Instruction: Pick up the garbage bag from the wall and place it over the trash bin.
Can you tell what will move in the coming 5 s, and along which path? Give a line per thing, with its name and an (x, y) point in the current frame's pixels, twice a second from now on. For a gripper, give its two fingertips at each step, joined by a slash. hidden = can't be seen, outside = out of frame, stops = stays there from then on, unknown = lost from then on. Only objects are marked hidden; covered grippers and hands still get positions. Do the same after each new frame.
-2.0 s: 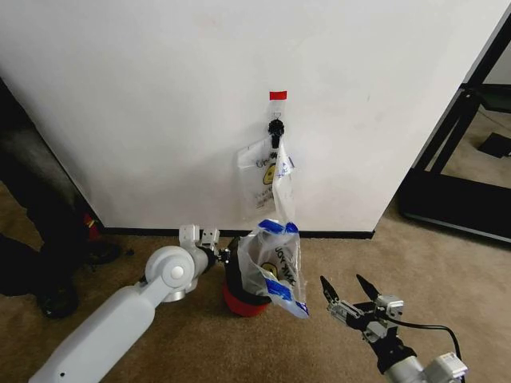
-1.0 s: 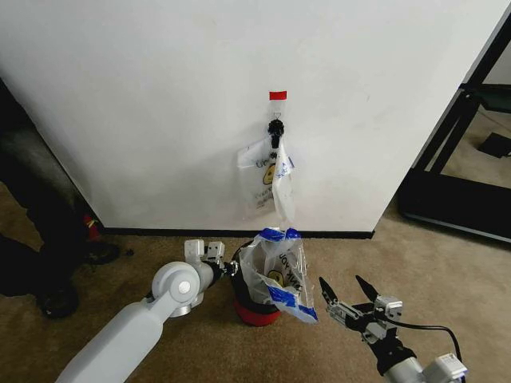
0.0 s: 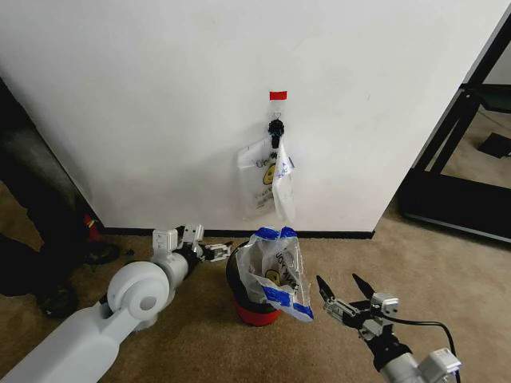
robot's left gripper: (200, 239)/(229, 242) (225, 258)/(248, 261) (234, 259)/(241, 260) (238, 263)/(238, 263) (242, 268)/(242, 268) (247, 269)/(247, 269) (248, 270)/(248, 270) (248, 271)/(248, 271) (249, 274)/(249, 274) (248, 268)/(248, 268) (229, 267)/(229, 267)
robot's right gripper: (351, 275)/(320, 278) (342, 277)/(312, 281) (341, 274)/(312, 277) (327, 253)/(303, 251) (293, 257)/(270, 259) (300, 260)/(277, 263) (296, 258)/(273, 262) (296, 262)/(274, 267) (292, 266)/(280, 268) (290, 268)/(289, 268) (293, 269)/(293, 269)

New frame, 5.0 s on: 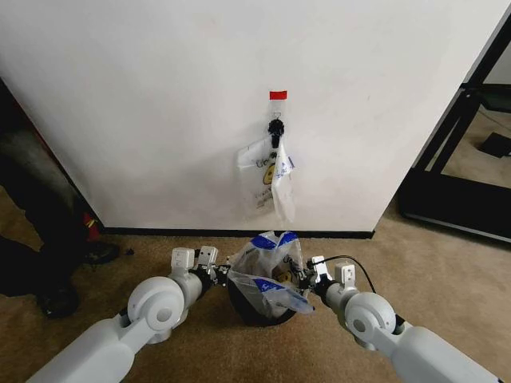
clear plastic bag with blue trim: (270, 274) (268, 276) (270, 278) (275, 278) (275, 278) (275, 279) (275, 282) (277, 285) (274, 284) (270, 284) (269, 286)
robot's left gripper: (229, 267)/(229, 267) (216, 273)/(216, 273) (220, 257)/(232, 264) (243, 238)/(257, 266) (266, 244)/(274, 274) (275, 246)/(279, 272) (269, 249)/(271, 263) (274, 260)/(274, 260) (269, 246)/(269, 246) (251, 238)/(252, 238) (239, 241)/(239, 241)

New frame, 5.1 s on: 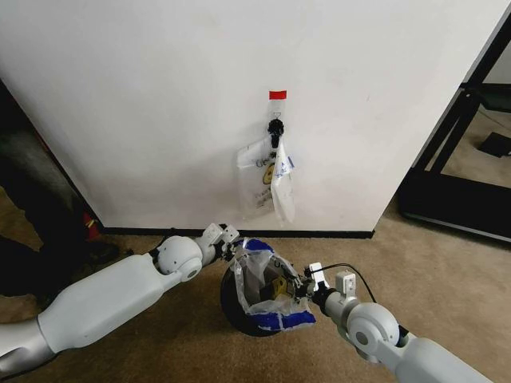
clear plastic bag with blue trim: (269, 286) (268, 288) (269, 287) (267, 285) (267, 284) (268, 281) (266, 280) (266, 278) (265, 278) (261, 274) (262, 274)
red trash bin with black rim: (257, 296) (257, 295) (259, 293) (259, 290) (260, 288) (261, 285) (261, 283) (261, 282) (261, 282) (263, 280) (265, 278)
robot's left gripper: (237, 243)/(237, 243) (226, 255)/(226, 255) (221, 264)/(221, 264) (206, 251)/(217, 257) (188, 237)/(215, 245) (206, 267)/(236, 271) (219, 270)/(244, 272) (225, 274)/(235, 275) (227, 275)/(227, 275) (217, 278)/(218, 278) (212, 287)/(213, 287)
robot's right gripper: (286, 274)/(286, 274) (287, 272)/(286, 272) (289, 269)/(289, 269) (288, 269)/(288, 269) (290, 268)/(290, 268) (292, 265)/(292, 265) (290, 268)/(290, 268) (290, 266)/(290, 266) (290, 267)/(290, 267) (292, 265)/(292, 265) (296, 264)/(296, 264)

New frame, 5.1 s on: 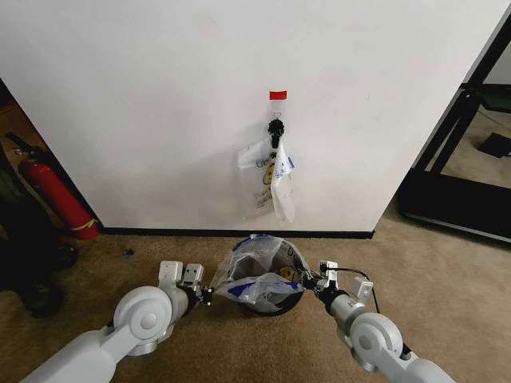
robot's left gripper: (212, 289)/(212, 289) (217, 307)/(217, 307) (214, 296)/(220, 297) (210, 264)/(232, 273) (242, 271)/(269, 298) (243, 284)/(264, 305) (252, 285)/(262, 294) (254, 289)/(254, 289) (267, 324)/(267, 324) (265, 335)/(266, 335) (259, 340)/(259, 340)

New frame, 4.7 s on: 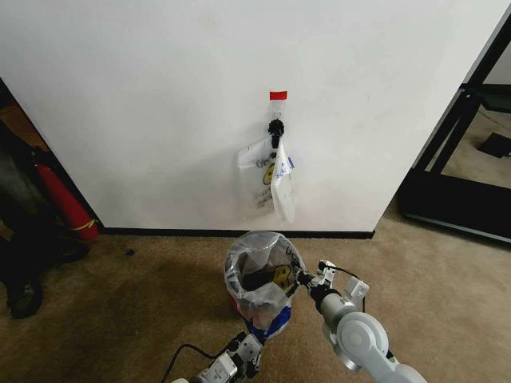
robot's left gripper: (265, 338)/(265, 338) (257, 342)/(257, 342) (256, 338)/(260, 343) (233, 279)/(255, 295) (253, 269)/(263, 276) (268, 267)/(268, 267) (264, 278)/(264, 278) (260, 277)/(260, 277) (258, 286)/(258, 286) (261, 289)/(261, 289) (261, 291)/(261, 291)

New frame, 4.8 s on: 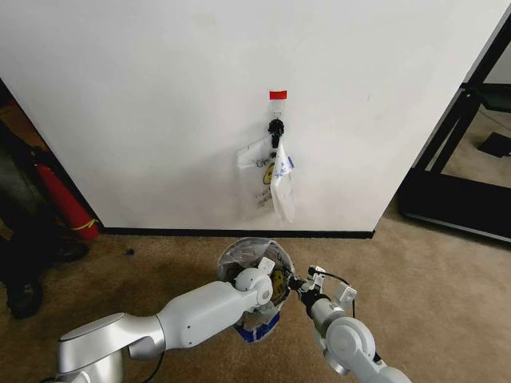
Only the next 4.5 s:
robot's left gripper: (259, 289)/(259, 289) (263, 285)/(263, 285) (270, 265)/(271, 265) (245, 227)/(246, 227) (211, 213)/(228, 217) (150, 216)/(185, 219) (127, 252)/(165, 248) (127, 256)/(167, 254) (138, 262)/(177, 261) (138, 262)/(177, 261)
robot's right gripper: (286, 267)/(285, 267) (288, 268)/(288, 268) (288, 267)/(288, 267) (287, 270)/(285, 269) (301, 264)/(286, 258) (348, 247)/(318, 246) (391, 269)/(352, 270) stops

